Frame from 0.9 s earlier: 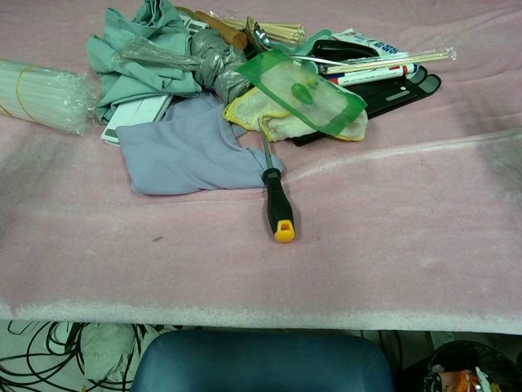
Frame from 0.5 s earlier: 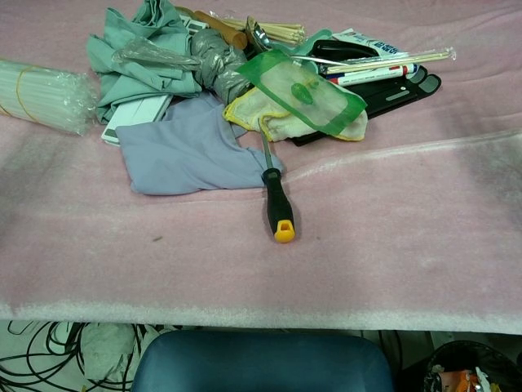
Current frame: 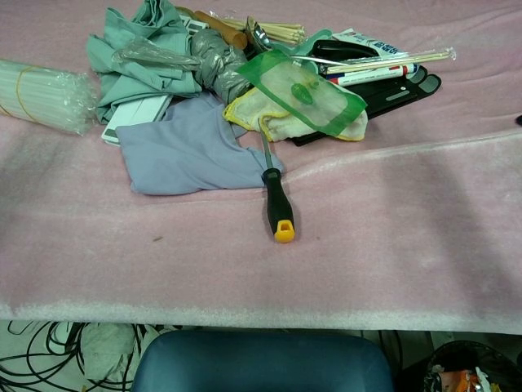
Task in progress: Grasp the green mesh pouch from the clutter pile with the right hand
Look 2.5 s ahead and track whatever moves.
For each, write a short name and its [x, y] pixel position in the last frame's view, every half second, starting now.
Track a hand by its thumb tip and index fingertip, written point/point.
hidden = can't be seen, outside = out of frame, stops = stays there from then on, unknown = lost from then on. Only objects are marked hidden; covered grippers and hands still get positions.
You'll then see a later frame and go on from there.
green mesh pouch: [302, 91] [302, 91] [305, 78] [317, 69] [335, 54] [306, 3]
white cloth with yellow trim: [294, 112] [294, 112] [294, 108] [297, 112] [303, 136] [303, 136]
right robot hand: outside [319, 144]/[329, 6] [304, 128]/[316, 10] [316, 87]/[320, 44] [333, 36]/[328, 20] outside

